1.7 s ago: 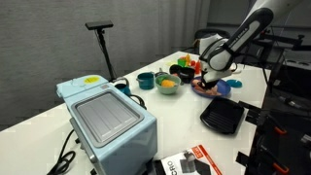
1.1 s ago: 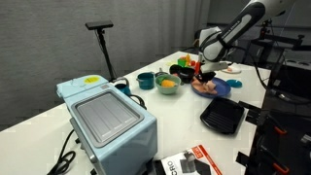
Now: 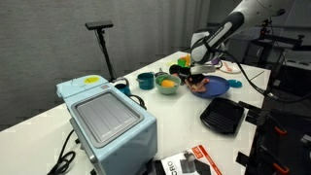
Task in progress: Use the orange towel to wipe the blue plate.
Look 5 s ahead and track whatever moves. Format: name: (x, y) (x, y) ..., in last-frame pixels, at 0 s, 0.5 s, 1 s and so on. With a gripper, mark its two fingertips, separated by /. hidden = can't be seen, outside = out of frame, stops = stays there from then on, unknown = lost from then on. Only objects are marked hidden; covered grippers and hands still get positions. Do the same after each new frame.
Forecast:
orange towel: (197, 85) (201, 86) (205, 88) (210, 87) (208, 86) (205, 86) (200, 86) (204, 84) (211, 85) (211, 83) (207, 80)
blue plate: (209, 86) (212, 85) (214, 84) (221, 84) (220, 84) (218, 84) (213, 86) stops
gripper: (194, 88)/(194, 88) (194, 93)/(194, 93) (206, 94)/(205, 94) (213, 91)/(212, 91) (213, 90)/(212, 90) (204, 91)/(204, 91) (201, 89)/(201, 89) (207, 81)/(206, 81) (217, 90)/(216, 90) (214, 87)/(214, 87) (208, 83)/(207, 84)

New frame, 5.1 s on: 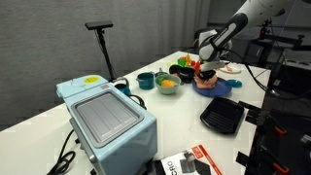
orange towel: (206, 80) (204, 84) (204, 86) (211, 85) (211, 81) (204, 83) (201, 84) (198, 86) (195, 87) (192, 88) (189, 86)
blue plate: (212, 87) (211, 87) (210, 87) (210, 87) (210, 87) (210, 87) (210, 87) (209, 87) (207, 88) stops
gripper: (207, 84)/(206, 84) (200, 87)/(199, 87) (208, 91)/(207, 91) (215, 88)/(215, 88) (212, 84)/(212, 84) (204, 85)/(204, 85) (200, 87)/(200, 88) (198, 90)/(198, 90) (193, 92)/(192, 93) (194, 88)/(194, 88) (194, 75)/(193, 75)

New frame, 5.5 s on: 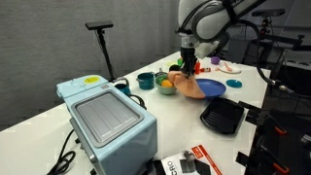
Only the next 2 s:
orange towel: (187, 85) (182, 98) (178, 111) (177, 110) (177, 108)
gripper: (189, 77)/(188, 78) (182, 105)/(182, 106) (177, 114)/(177, 114) (176, 111)/(176, 111) (177, 103)/(174, 109)

